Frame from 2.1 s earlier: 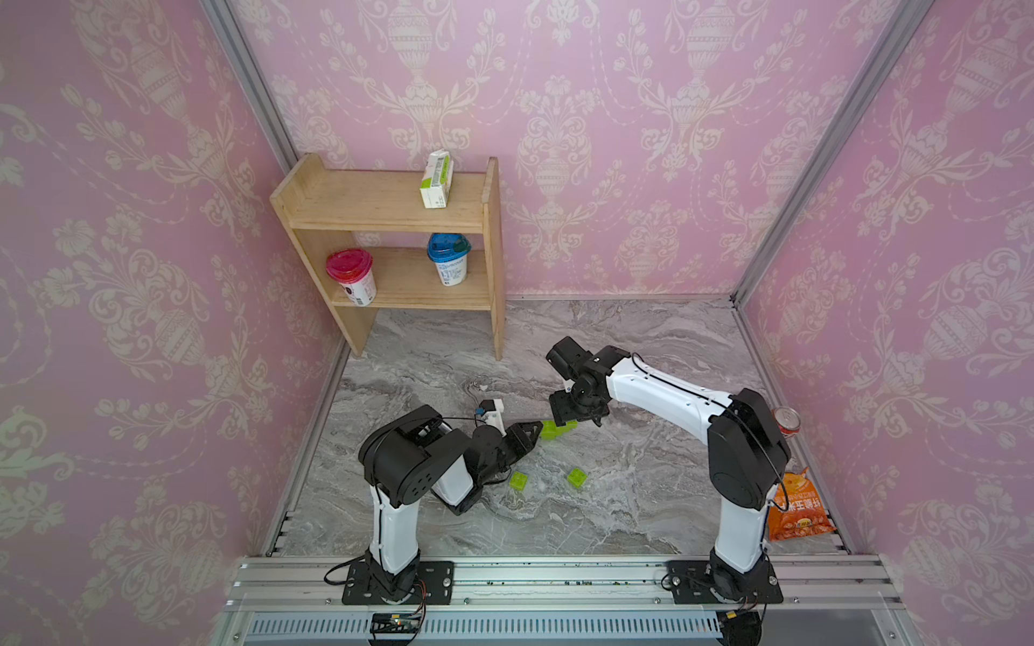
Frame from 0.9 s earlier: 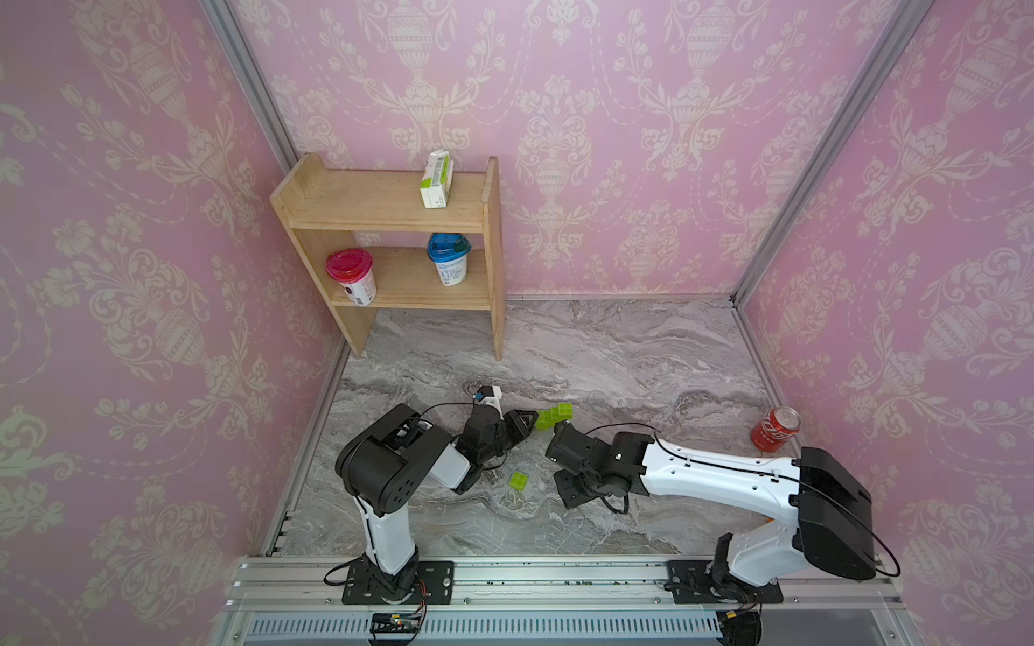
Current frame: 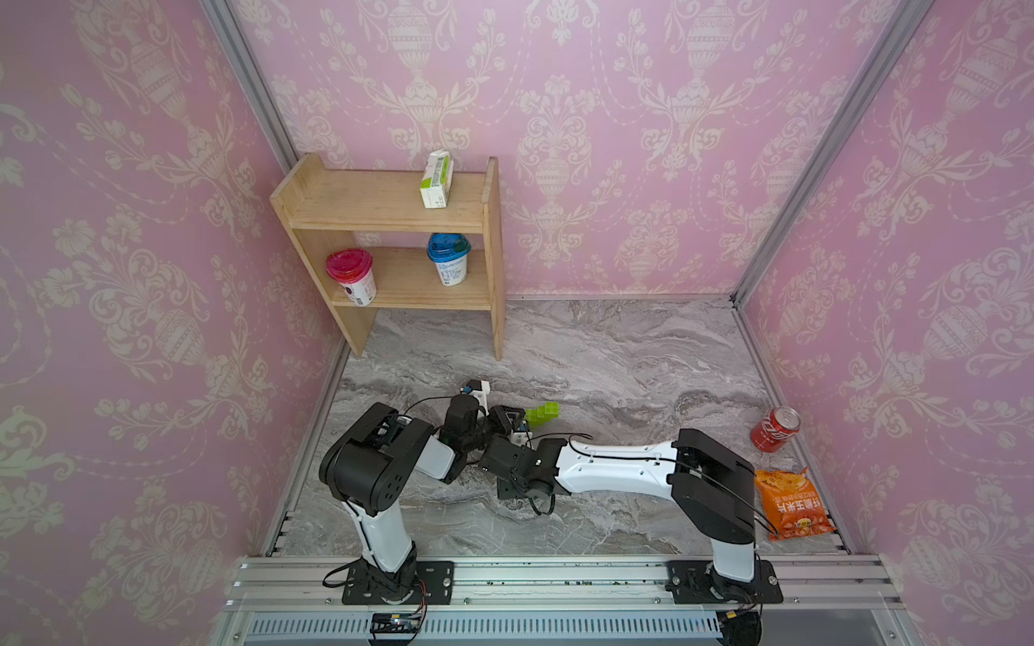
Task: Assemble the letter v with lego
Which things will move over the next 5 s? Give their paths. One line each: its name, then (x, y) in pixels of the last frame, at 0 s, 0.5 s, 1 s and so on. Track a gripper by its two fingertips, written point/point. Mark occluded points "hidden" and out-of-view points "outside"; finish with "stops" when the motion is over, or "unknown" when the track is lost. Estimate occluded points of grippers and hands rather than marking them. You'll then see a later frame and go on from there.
long green lego assembly: (541, 413) (541, 413) (541, 413) (546, 419) (561, 426) (562, 426) hidden hidden (562, 426) stops
robot's left gripper: (518, 417)/(523, 413) (517, 418)/(522, 414) (517, 418)/(522, 414) (523, 421)/(529, 417) (540, 428)/(546, 425) stops
robot's right gripper: (503, 482)/(528, 480) (512, 478)/(530, 476) (527, 474)/(541, 472) (601, 454)/(615, 452) (608, 460)/(626, 455) (592, 464)/(614, 451) (572, 483)/(588, 467) (570, 481)/(579, 471) (593, 454)/(604, 446) (611, 453)/(623, 447) (608, 455)/(620, 450)

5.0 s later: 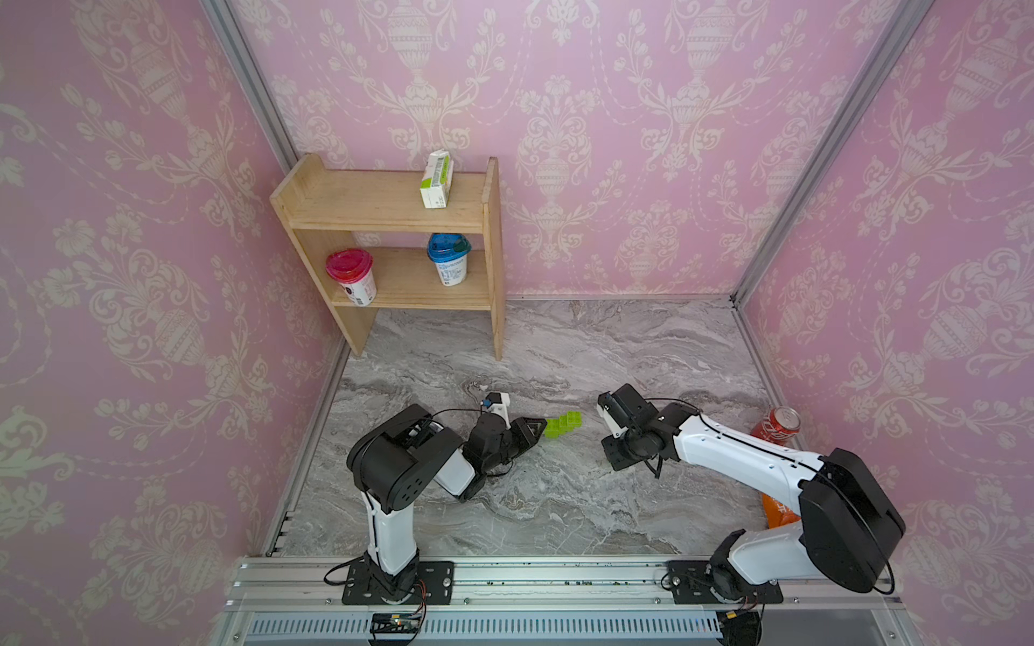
robot's left gripper: (539, 427)/(545, 422) (540, 426)/(545, 422) (540, 426)/(545, 422) (539, 427)/(545, 422) (539, 427)/(545, 423) (540, 428)/(546, 424) (541, 428)/(546, 424) (553, 434)/(558, 430) stops
robot's right gripper: (608, 455)/(620, 450) (606, 458)/(618, 453) (586, 459)/(598, 455) (580, 456)/(593, 454) (562, 466)/(575, 465) (555, 467)/(573, 467) (552, 455)/(585, 453) (593, 419)/(625, 429) (577, 427)/(600, 436) (572, 429)/(592, 437) (572, 430)/(587, 437)

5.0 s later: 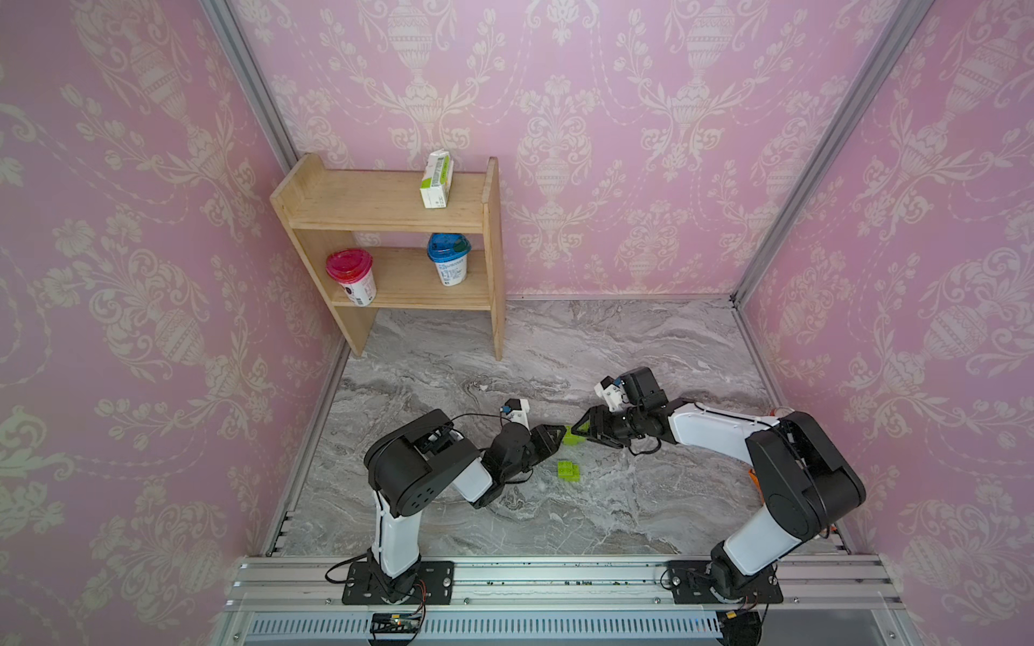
robot's left gripper: (558, 433)/(564, 430) (558, 434)/(564, 430) (558, 434)/(564, 430) (556, 436)/(565, 430) (552, 439)/(565, 432) (545, 440)/(561, 435) (550, 452)/(567, 452) (564, 467)/(581, 469) (567, 466)/(591, 480) stops

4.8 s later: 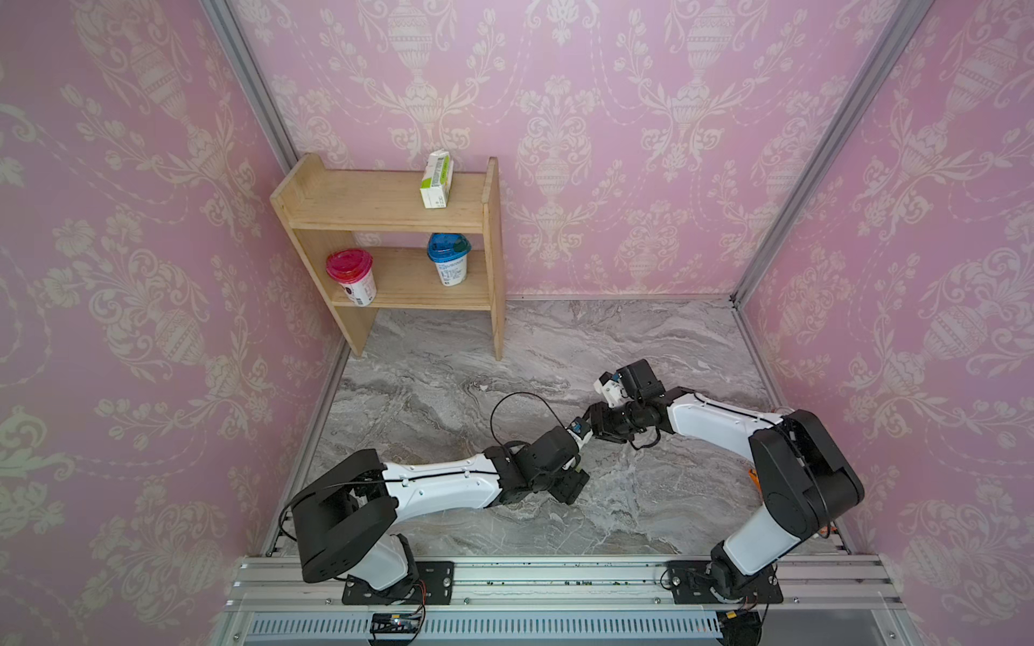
small green lego brick: hidden (574, 468) (574, 468) hidden hidden hidden hidden (570, 455) (564, 446) (551, 428) (553, 428)
small green lego brick: hidden hidden hidden hidden hidden hidden hidden (572, 460) (566, 451) (556, 433) (557, 433)
robot's left gripper: (562, 459)/(587, 480) (561, 468)/(581, 485) (566, 468)/(583, 483) (568, 468)/(583, 481) (567, 468)/(583, 482) (566, 471)/(581, 484) (567, 469)/(581, 481) (565, 469)/(577, 479) (547, 440)/(558, 450) (543, 427)/(551, 438) (548, 426)/(554, 439)

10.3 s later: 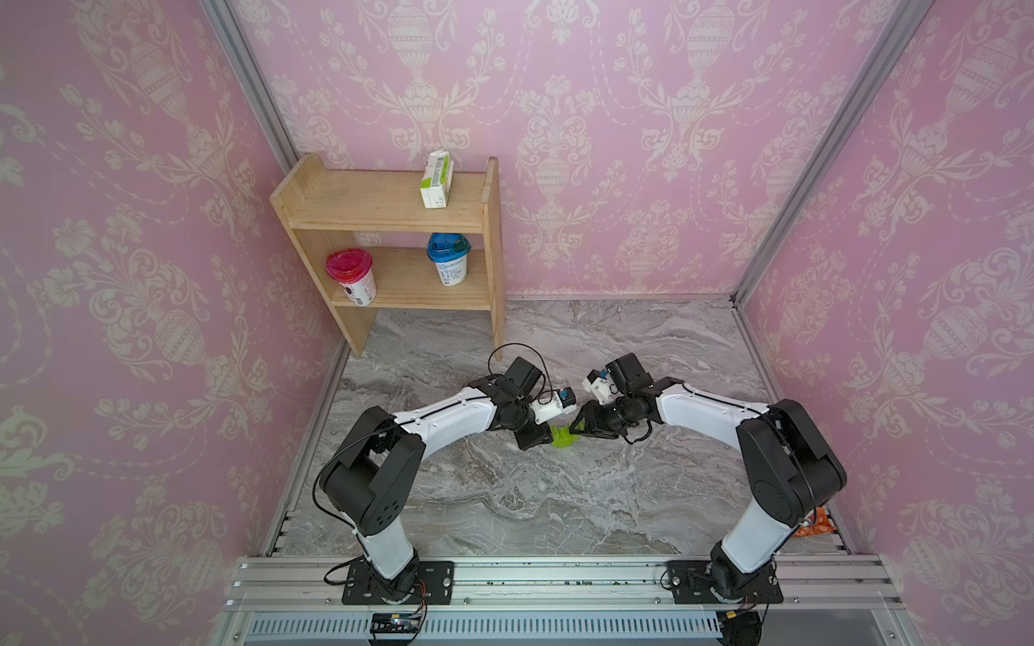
robot's left gripper: (545, 429)/(550, 441) (545, 429)/(550, 441) (545, 432)/(550, 444) (545, 433)/(550, 445) (546, 432)/(551, 444) (539, 434)/(550, 455) (537, 406)/(554, 437) (479, 389)/(516, 406) (475, 396)/(512, 411) stops
robot's right gripper: (571, 430)/(582, 433) (571, 431)/(583, 433) (570, 432)/(582, 434) (570, 432)/(582, 434) (570, 430)/(582, 432) (566, 429)/(586, 432) (586, 424)/(613, 422) (587, 420)/(591, 385) (568, 443)/(561, 412) (566, 449)/(558, 419) (563, 447)/(557, 423)

